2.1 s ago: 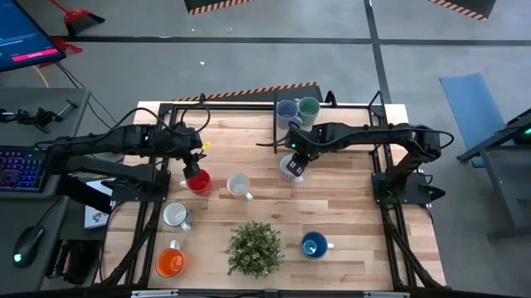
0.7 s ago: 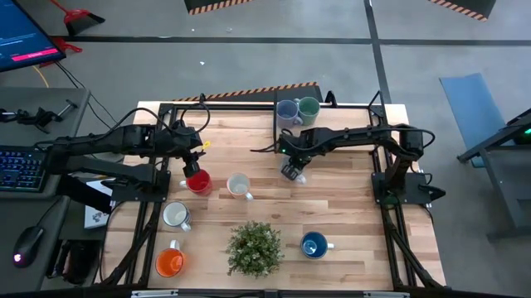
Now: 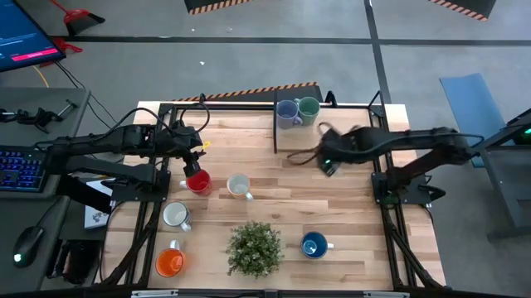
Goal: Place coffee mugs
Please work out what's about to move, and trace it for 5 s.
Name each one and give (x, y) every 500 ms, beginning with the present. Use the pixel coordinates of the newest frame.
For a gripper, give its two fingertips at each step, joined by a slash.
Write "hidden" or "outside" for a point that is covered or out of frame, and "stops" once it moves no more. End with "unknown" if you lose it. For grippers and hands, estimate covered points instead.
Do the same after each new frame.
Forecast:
red and white patterned mug: hidden (344, 125) (335, 118) (331, 116) stops
robot's right gripper: (335, 148)/(335, 148) (350, 114)/(350, 114) (341, 112)/(341, 112) (337, 110)/(337, 110) (336, 110)/(339, 108) (338, 108)/(343, 105) (323, 125)/(325, 122) (346, 177)/(347, 173) (351, 203)/(354, 198) (328, 224)/(332, 218) (318, 230)/(322, 224)

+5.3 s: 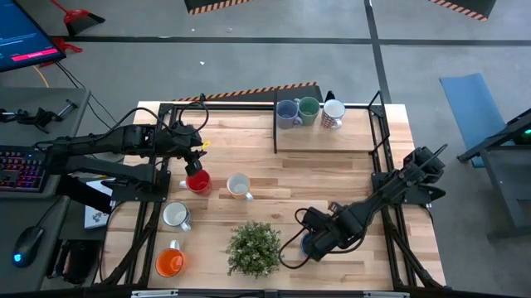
dark blue mug with white handle: (314, 245) (314, 245) hidden hidden hidden hidden (323, 173) hidden (362, 126) (360, 124) (356, 120)
robot's right gripper: (314, 235)/(318, 229) (317, 236)/(321, 231) (315, 236)/(319, 230) (314, 238)/(318, 232) (318, 236)/(319, 236) (332, 214)/(332, 214) (333, 176)/(333, 176) (348, 146)/(348, 146) (368, 127)/(368, 127) (366, 119)/(366, 119) (364, 116)/(364, 116)

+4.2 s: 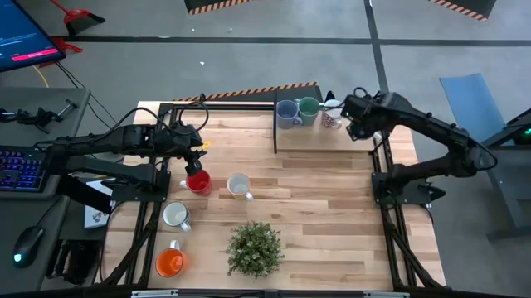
dark blue mug with white handle: (362, 126) (358, 122) (355, 118) (352, 118) (351, 118) (351, 120) stops
robot's right gripper: (373, 122)/(373, 122) (370, 119)/(370, 119) (364, 114)/(364, 114) (361, 117)/(361, 117) (361, 118)/(361, 118) (361, 119)/(361, 119) (361, 121)/(361, 121) (361, 125)/(361, 125) (361, 125)/(361, 125) (357, 122)/(362, 121) (358, 112)/(363, 111)

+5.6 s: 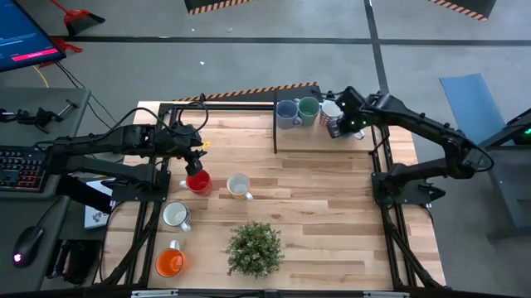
robot's left gripper: (203, 145)/(206, 152) (203, 145)/(206, 152) (203, 145)/(206, 152) (203, 145)/(206, 152) (203, 145)/(206, 152) (204, 165)/(207, 171) (187, 167)/(191, 174) (198, 167)/(201, 175) (202, 167)/(204, 175) (204, 170)/(205, 178) (201, 173)/(202, 180)
robot's right gripper: (340, 129)/(345, 127) (343, 137)/(348, 136) (346, 132)/(351, 131) (349, 127)/(354, 126) (332, 153)/(336, 152) (332, 174)/(335, 171) (330, 179)/(334, 176) (325, 180)/(329, 177) (325, 181)/(329, 177) (326, 186)/(329, 182) (326, 191)/(330, 187)

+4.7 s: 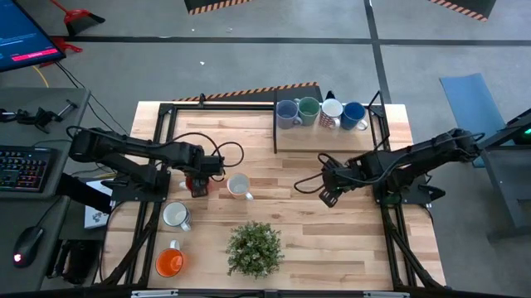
red mug with white handle: (198, 182) (198, 182) (203, 178) (226, 163) (271, 150) (288, 158) (287, 174) (287, 180) (286, 179) (289, 176) (291, 175)
robot's left gripper: (202, 171)/(203, 179) (201, 174)/(202, 178) (206, 172)/(206, 173) (224, 152)/(224, 152) (275, 138)/(275, 138) (294, 149)/(294, 149) (292, 171)/(292, 171) (291, 171)/(291, 172) (291, 171)/(291, 173) (291, 166)/(291, 171) (296, 158)/(295, 165)
robot's right gripper: (326, 189)/(330, 185) (326, 192)/(330, 188) (323, 189)/(327, 186) (319, 197)/(322, 192) (332, 223)/(335, 218) (337, 227)/(340, 223) (338, 225)/(341, 221) (338, 224)/(341, 220) stops

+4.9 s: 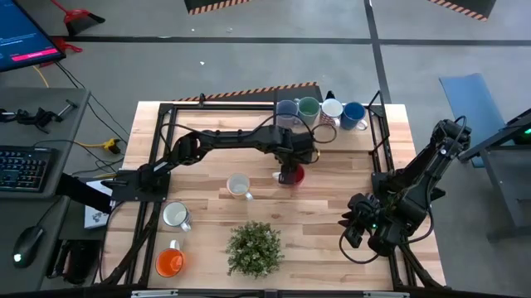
blue and white striped mug: (177, 215) (177, 215) (177, 215) (177, 215) (177, 215) (177, 215) (180, 213) (195, 201) (231, 174) (271, 158) (295, 173)
robot's left gripper: (294, 162)/(294, 168) (263, 152)/(263, 159) (221, 182)/(221, 190) (181, 199)/(182, 206) (177, 201)/(177, 208) (180, 202)/(180, 209) (180, 206)/(180, 207) (194, 195)/(194, 196) (225, 161)/(225, 161) (276, 136)/(276, 137) (301, 157)/(301, 157)
robot's right gripper: (340, 222)/(342, 217) (340, 221)/(343, 216) (340, 220)/(343, 215) (340, 217)/(343, 213) (339, 218)/(342, 214) (339, 220)/(342, 215) (338, 221)/(341, 216) (336, 218)/(339, 213) (335, 216)/(338, 211) (335, 217)/(338, 213) (346, 233)/(350, 230)

